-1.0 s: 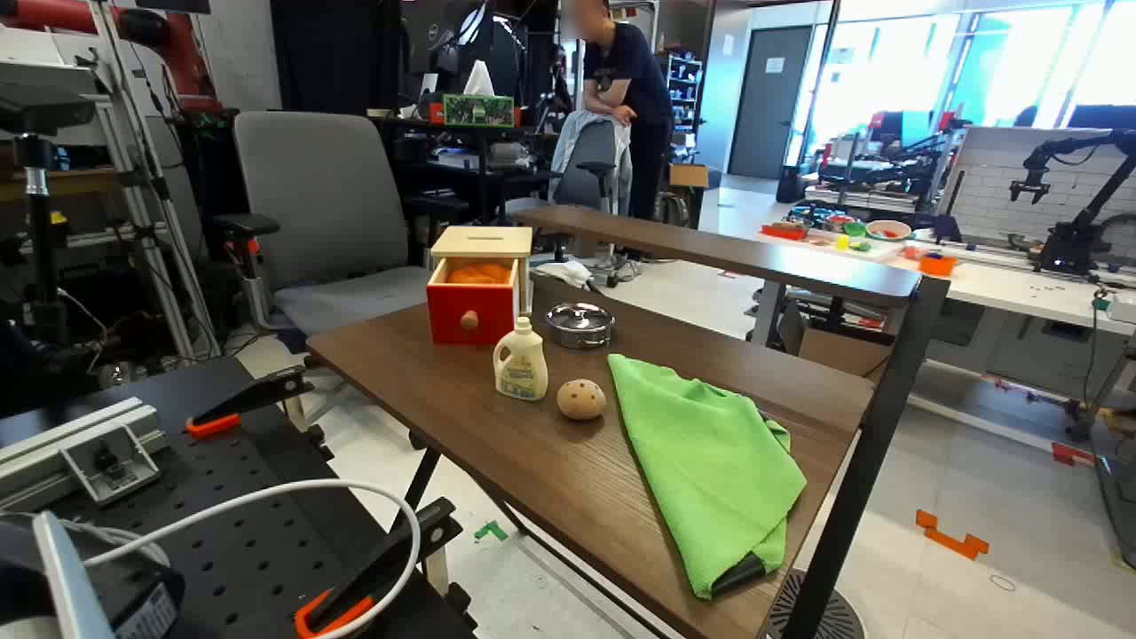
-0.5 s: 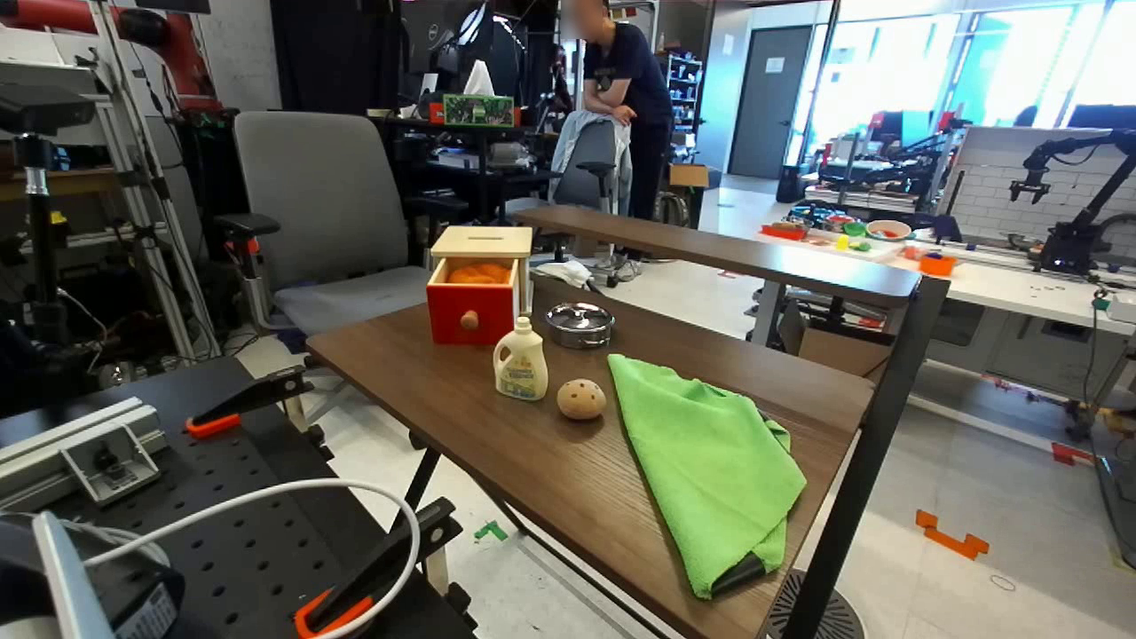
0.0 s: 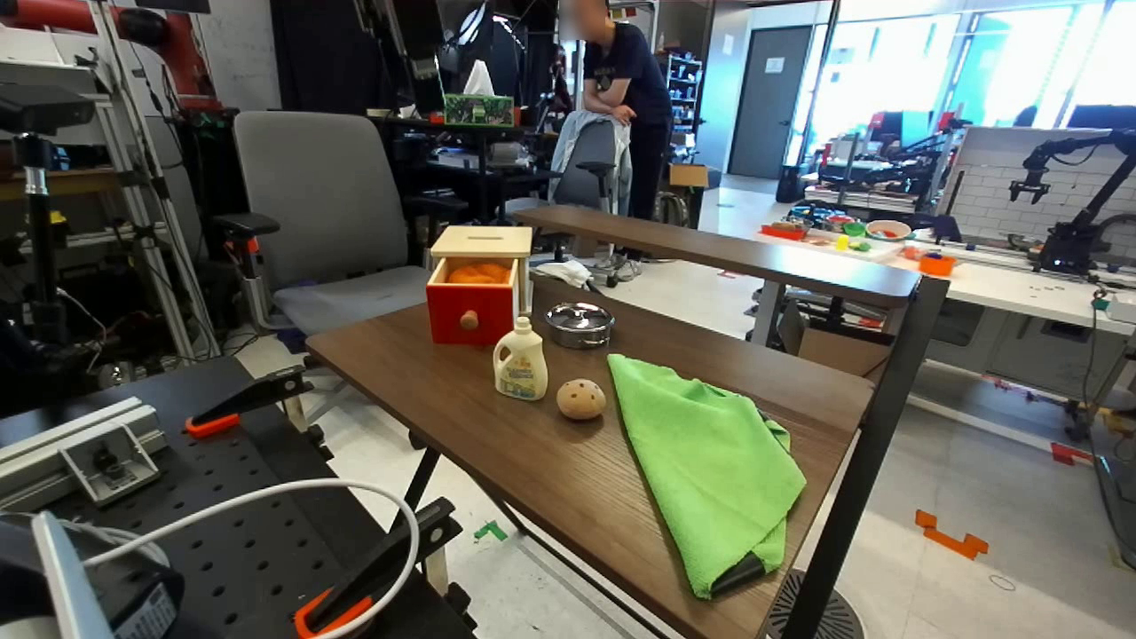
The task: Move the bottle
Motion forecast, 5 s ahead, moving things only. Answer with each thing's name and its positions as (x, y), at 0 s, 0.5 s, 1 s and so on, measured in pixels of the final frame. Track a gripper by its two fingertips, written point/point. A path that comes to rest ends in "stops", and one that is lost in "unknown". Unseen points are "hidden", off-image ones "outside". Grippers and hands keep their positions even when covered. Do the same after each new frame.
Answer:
cream plastic bottle: (520, 362) (520, 362) (520, 362) (522, 362) (524, 362) (527, 362) (535, 359) (544, 323) (561, 279) (584, 244) (620, 234)
gripper: (431, 110)/(405, 89) (456, 222)/(464, 196) (477, 293)/(514, 263) (466, 352)/(506, 324) (495, 354)/(530, 326) (507, 366)/(536, 342) (525, 373)/(536, 364) (533, 344)/(544, 335) (557, 292)/(568, 284) (567, 255)/(578, 248) (614, 241)/(626, 235)

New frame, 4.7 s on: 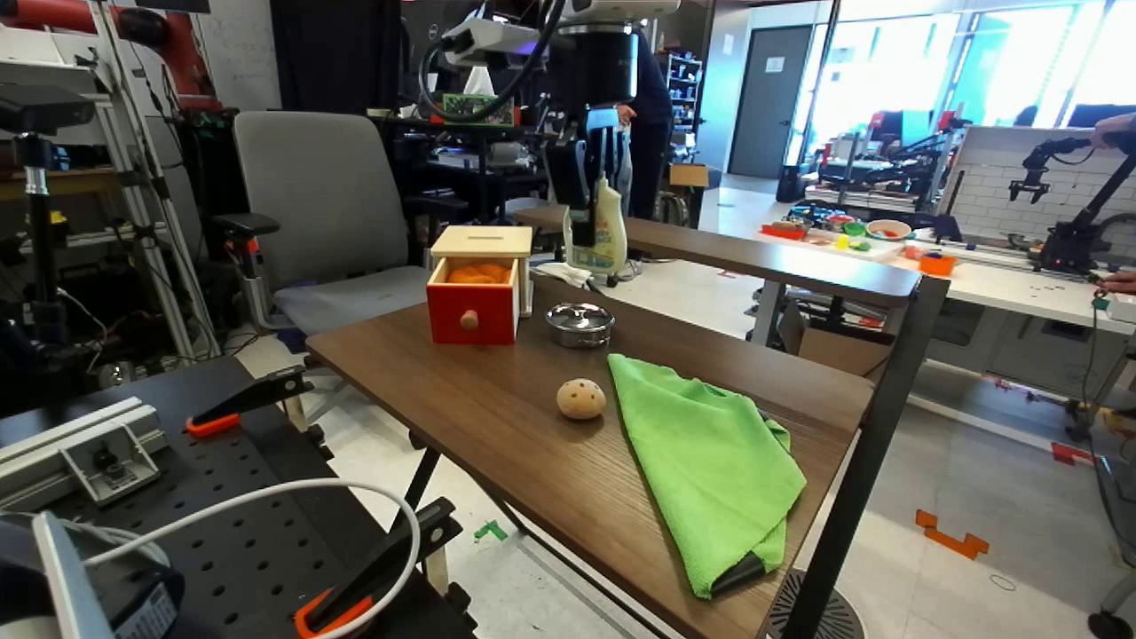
cream plastic bottle: (595, 231) (643, 237) (653, 265) (659, 284) (651, 292) (641, 303) (637, 310) stops
gripper: (585, 246)/(596, 239) (633, 251)/(645, 244) (650, 297)/(659, 290) (652, 298)/(659, 290) (647, 306)/(653, 298) (634, 317)/(641, 310) (629, 328)/(635, 321) (626, 332)/(636, 322) (622, 329)/(639, 312) (626, 322)/(643, 306) (645, 284)/(656, 268)

